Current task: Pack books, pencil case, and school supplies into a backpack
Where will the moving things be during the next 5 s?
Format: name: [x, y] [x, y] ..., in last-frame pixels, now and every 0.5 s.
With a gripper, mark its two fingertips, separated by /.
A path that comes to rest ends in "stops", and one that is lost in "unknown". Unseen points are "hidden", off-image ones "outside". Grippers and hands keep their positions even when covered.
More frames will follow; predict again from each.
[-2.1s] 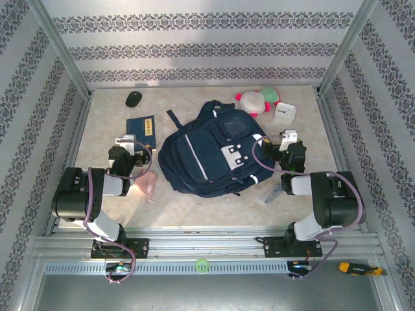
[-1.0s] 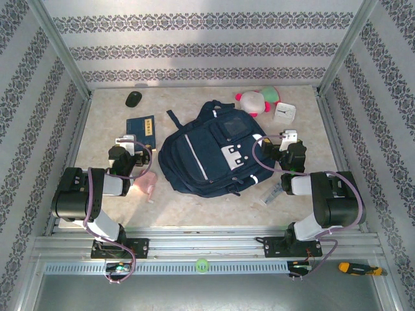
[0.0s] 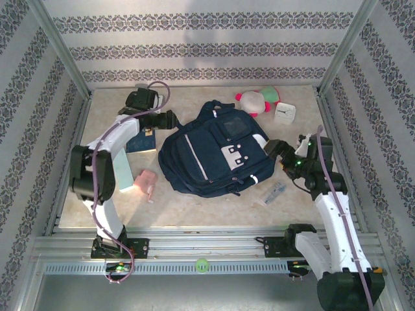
navy blue backpack: [216, 151] [217, 153] [215, 156] [212, 158] [210, 161] [209, 161] [208, 160] [206, 158] [204, 156] [200, 154] [195, 151]
robot's left gripper: [161, 121]/[175, 121] [174, 141]/[181, 140] [178, 173]/[183, 173] [173, 182]/[183, 182] [182, 154]/[195, 165] [217, 169]/[219, 187] [224, 176]/[224, 183] [222, 162]/[222, 162] [212, 155]/[212, 156] [194, 140]/[194, 140] [191, 135]/[191, 135]
robot's right gripper: [266, 147]/[279, 160] [243, 179]/[256, 190] [242, 159]/[255, 167] [234, 139]/[247, 146] [253, 146]/[267, 151] [254, 163]/[267, 168] [252, 164]/[265, 169] [248, 167]/[261, 172] [245, 162]/[256, 162] [247, 161]/[259, 154] [238, 162]/[247, 152]

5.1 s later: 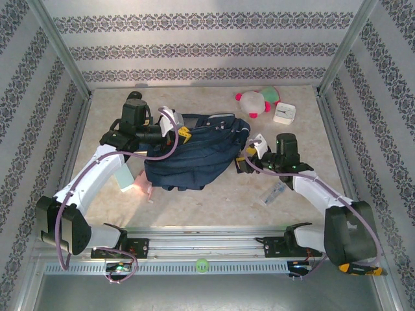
navy blue backpack: [195, 150] [195, 149] [196, 148] [206, 148] [207, 147] [210, 149] [210, 151] [210, 151] [210, 149] [209, 146] [208, 146]
robot's left gripper: [191, 135]/[191, 135] [190, 132]/[191, 132] [199, 133]/[199, 133] [216, 136]/[217, 137] [221, 137]/[221, 138] [219, 141]/[219, 142] [223, 147]/[223, 147] [205, 131]/[212, 138] [189, 155]/[201, 159] [202, 162]/[215, 164] [206, 169]/[218, 170]
robot's right gripper: [237, 159]/[245, 149] [241, 149]/[241, 149] [234, 161]/[234, 161] [228, 174]/[228, 174] [222, 176]/[222, 176] [244, 157]/[256, 165] [232, 151]/[240, 161] [234, 152]/[234, 152] [222, 143]/[222, 143] stops

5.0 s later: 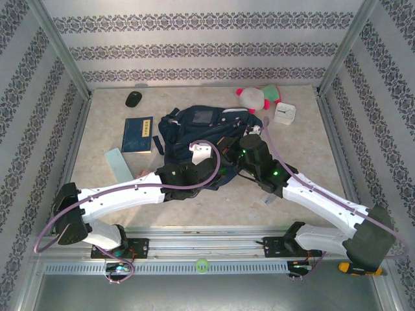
navy blue backpack: [208, 146] [208, 146] [208, 146] [207, 146] [207, 147] [207, 147] [210, 149] [215, 152] [218, 154] stops
robot's left gripper: [206, 169]/[218, 170] [210, 170]/[212, 170] [207, 168]/[214, 167] [200, 169]/[214, 166] [201, 169]/[205, 168] [193, 168]/[193, 168] [180, 167]/[180, 167] [195, 181]/[195, 181] [199, 188]/[199, 188] [197, 192]/[199, 193] [197, 195]/[197, 195]
robot's right gripper: [220, 141]/[220, 141] [219, 140]/[219, 140] [216, 141]/[216, 141] [215, 143]/[215, 143] [214, 142]/[214, 142] [221, 139]/[221, 139] [231, 135]/[231, 135] [245, 141]/[254, 146] [229, 180]/[238, 170] [220, 181]/[228, 169] [219, 182]/[227, 170]

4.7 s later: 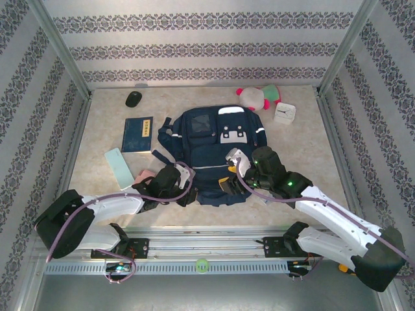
robot's left gripper: [195, 193]/[198, 195] [199, 194]/[199, 194] [196, 195]/[196, 195] [184, 179]/[184, 179] [177, 155]/[177, 155] [151, 144]/[166, 143] [128, 140]/[141, 135] [124, 140]/[132, 134] [123, 133]/[130, 129] [122, 136]/[128, 132] [124, 137]/[130, 134]
robot's right gripper: [220, 180]/[229, 168] [213, 190]/[220, 177] [208, 192]/[210, 187] [224, 182]/[224, 182] [229, 172]/[229, 172] [218, 172]/[221, 159] [187, 163]/[202, 147] [155, 146]/[175, 145] [143, 145]/[158, 147] [147, 144]/[155, 146] [149, 144]/[153, 144]

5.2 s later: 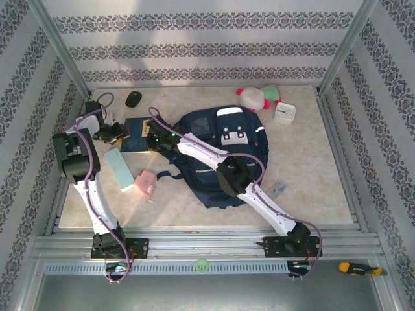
blue book with yellow label: [137, 135] [141, 135] [140, 133] [131, 119] [152, 114] [189, 120] [203, 121] [205, 122] [211, 142] [210, 171] [213, 173]
robot's left gripper: [124, 137]/[130, 134] [129, 138]/[133, 134] [136, 139]/[137, 137] [128, 129]/[130, 128] [144, 127]/[145, 127] [179, 136]/[180, 137] [191, 137]/[191, 139] [191, 137]/[191, 138] [180, 137]/[187, 150] [183, 158]/[187, 177] [197, 170]/[198, 175]
robot's right gripper: [149, 144]/[151, 144] [152, 143]/[153, 143] [152, 142]/[153, 143] [151, 140]/[157, 141] [169, 122]/[179, 122] [213, 134]/[225, 126] [211, 147]/[214, 137] [214, 143]/[215, 140] [229, 155]/[229, 154] [233, 176]/[233, 175] [226, 176]/[227, 174]

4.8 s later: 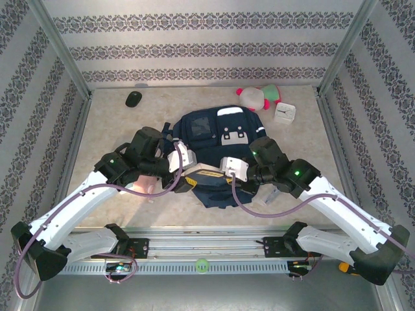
navy blue backpack: [219, 154] [219, 154] [219, 154] [219, 154] [218, 153] [215, 150] [209, 150] [204, 150] stops
blue book with yellow label: [209, 176] [219, 169] [230, 158] [253, 141] [278, 145] [275, 148] [267, 151] [259, 154] [244, 159] hidden hidden
robot's left gripper: [195, 166]/[197, 184] [200, 174]/[200, 175] [207, 165]/[208, 167] [212, 144]/[219, 162] [233, 165]/[238, 184] [230, 171]/[230, 171] [219, 161]/[220, 161] [211, 127]/[211, 127] [210, 122]/[210, 122] [211, 122]/[211, 122] [213, 120]/[213, 120]
robot's right gripper: [227, 177]/[227, 176] [237, 172]/[243, 157] [240, 165]/[240, 161] [268, 142]/[269, 142] [287, 149]/[288, 150] [283, 152]/[284, 153] [286, 138]/[287, 139] [284, 146]/[284, 148] [244, 161]/[245, 163] [219, 152]/[220, 153] [211, 141]/[212, 142]

